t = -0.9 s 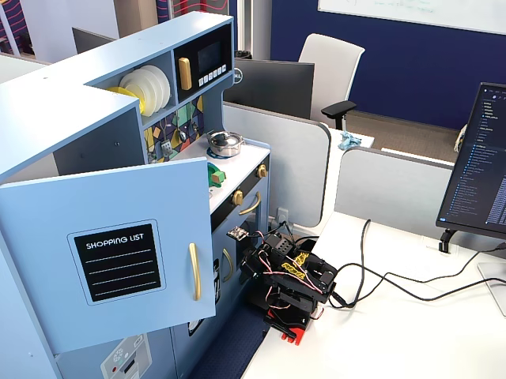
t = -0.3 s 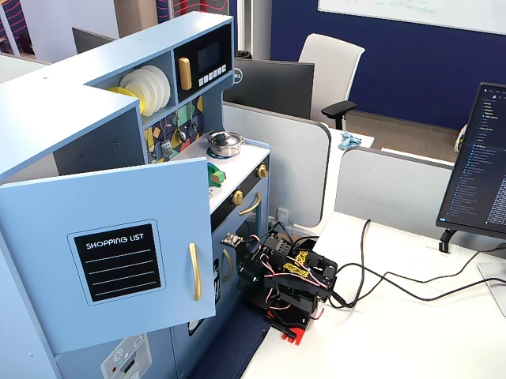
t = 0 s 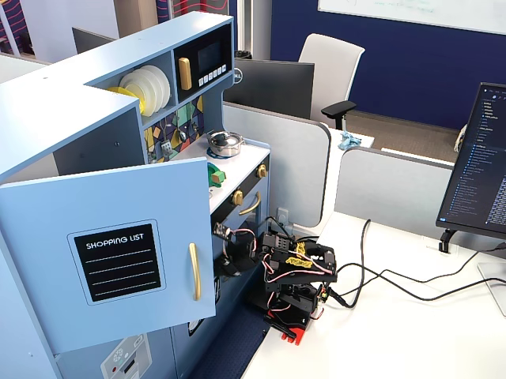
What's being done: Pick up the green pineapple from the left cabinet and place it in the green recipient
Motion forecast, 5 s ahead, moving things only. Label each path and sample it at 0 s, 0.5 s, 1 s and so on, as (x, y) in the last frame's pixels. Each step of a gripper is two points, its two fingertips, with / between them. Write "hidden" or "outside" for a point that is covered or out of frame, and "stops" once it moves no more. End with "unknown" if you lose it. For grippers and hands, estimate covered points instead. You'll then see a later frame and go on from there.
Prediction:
black robot gripper: (201, 295)/(203, 290) (181, 272)/(182, 266) (161, 272)/(161, 257) (144, 274)/(145, 254) (129, 275)/(131, 254) (121, 275)/(123, 254) (113, 274)/(115, 254) (108, 271)/(110, 261) (155, 254)/(156, 242) (210, 235)/(214, 217) (177, 182)/(184, 171)

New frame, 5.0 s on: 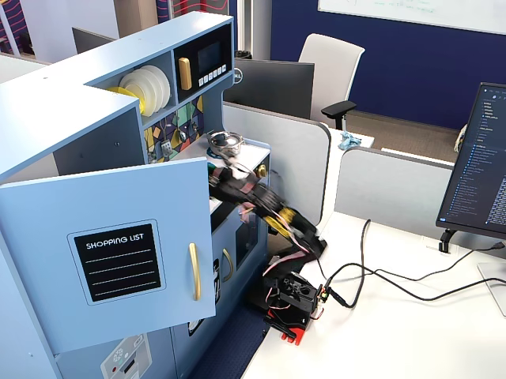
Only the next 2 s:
black robot gripper: (177, 182)/(184, 171) (152, 166)/(161, 156) (172, 171)/(183, 158) (213, 246)/(220, 238) (228, 285)/(232, 281)

